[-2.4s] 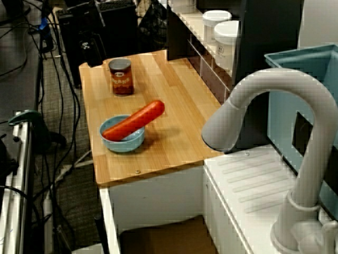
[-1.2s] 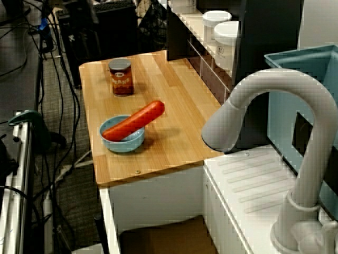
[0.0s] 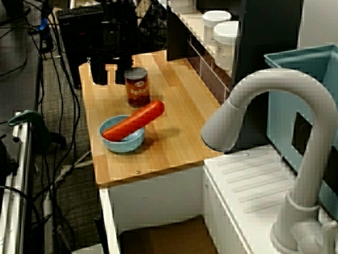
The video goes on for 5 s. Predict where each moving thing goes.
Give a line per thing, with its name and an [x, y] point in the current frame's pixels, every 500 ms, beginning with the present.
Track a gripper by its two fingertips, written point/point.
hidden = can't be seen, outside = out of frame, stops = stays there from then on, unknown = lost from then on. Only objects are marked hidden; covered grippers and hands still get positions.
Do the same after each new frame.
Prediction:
orange can with grey lid: [137, 87] [141, 89] [145, 90] [146, 91] [146, 91] [146, 96] [147, 100] [147, 102] [148, 104] stops
black robot gripper: [100, 84]/[123, 83] [105, 76]/[126, 74] [110, 68]/[130, 66] [118, 69]/[138, 66] [124, 80]/[144, 75] [125, 97]/[146, 91] [115, 99]/[134, 91] [103, 95]/[120, 87] [90, 92]/[105, 83] [93, 95]/[104, 84] [107, 102]/[110, 88]

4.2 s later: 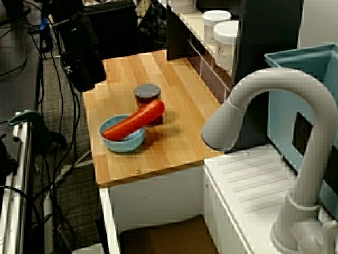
red toy sausage: [134, 122] [134, 122] [134, 122] [134, 122] [134, 122] [134, 122] [135, 121] [127, 107] [118, 81] [118, 59] [118, 41]
black robot gripper: [86, 91]/[100, 81] [99, 98]/[106, 85] [112, 105]/[112, 90] [120, 108]/[116, 92] [123, 117]/[119, 100] [133, 132]/[128, 114] [136, 134]/[132, 119] [128, 119]/[125, 107] [120, 92]/[118, 81] [120, 68]/[118, 58] [119, 49]/[117, 40]

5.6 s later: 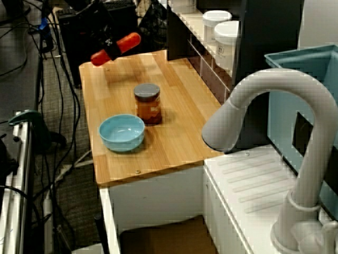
orange can with grey lid: [148, 104] [148, 104] [148, 104] [148, 104] [148, 104] [148, 104] [148, 104] [150, 105] [153, 110] [155, 119] [155, 124]
red toy sausage: [116, 49] [128, 60] [134, 71] [139, 80] stops
black robot gripper: [117, 57]/[115, 48] [127, 66]/[125, 57] [126, 64]/[123, 53] [122, 61]/[122, 51] [116, 62]/[127, 57] [112, 72]/[135, 71] [114, 88]/[138, 85] [124, 100]/[147, 94] [133, 109]/[156, 99] [133, 117]/[157, 107] [129, 116]/[153, 107]

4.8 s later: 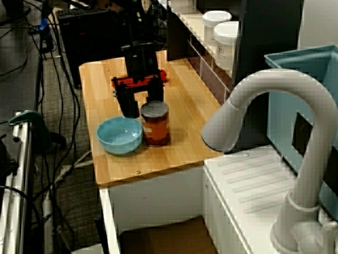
light blue bowl: [119, 135] [119, 135] [119, 135] [119, 135] [119, 135] [114, 118] [108, 101] [108, 66] [112, 21] [119, 30] [120, 50]
black robot gripper: [132, 117]/[156, 108] [126, 115]/[148, 105] [117, 112]/[136, 103] [111, 122]/[127, 110] [116, 127]/[130, 113] [116, 112]/[125, 102] [115, 98]/[121, 91] [114, 63]/[117, 58] [114, 14]/[115, 10] [121, 25]/[122, 20] [123, 47]/[124, 41]

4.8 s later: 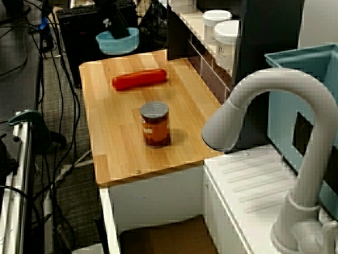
light blue bowl: [118, 41] [123, 64] [128, 83] [133, 95] [134, 101] stops
black robot gripper: [121, 38]/[121, 32] [127, 60]/[128, 55] [133, 79]/[134, 74] [137, 90]/[138, 84] [135, 88]/[137, 78] [132, 75]/[134, 64] [134, 68]/[133, 57] [136, 72]/[135, 60] [135, 80]/[134, 69] [133, 88]/[132, 76] [128, 87]/[129, 78]

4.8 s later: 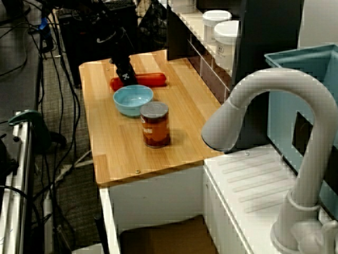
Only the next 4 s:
red toy sausage: [138, 82] [131, 80] [123, 77] [118, 77] [126, 87] stops
black robot gripper: [132, 88]/[132, 79] [123, 86]/[124, 77] [114, 84]/[117, 75] [109, 85]/[112, 75] [118, 95]/[121, 85] [123, 98]/[125, 85] [121, 96]/[123, 80] [115, 83]/[117, 70] [107, 69]/[110, 57]

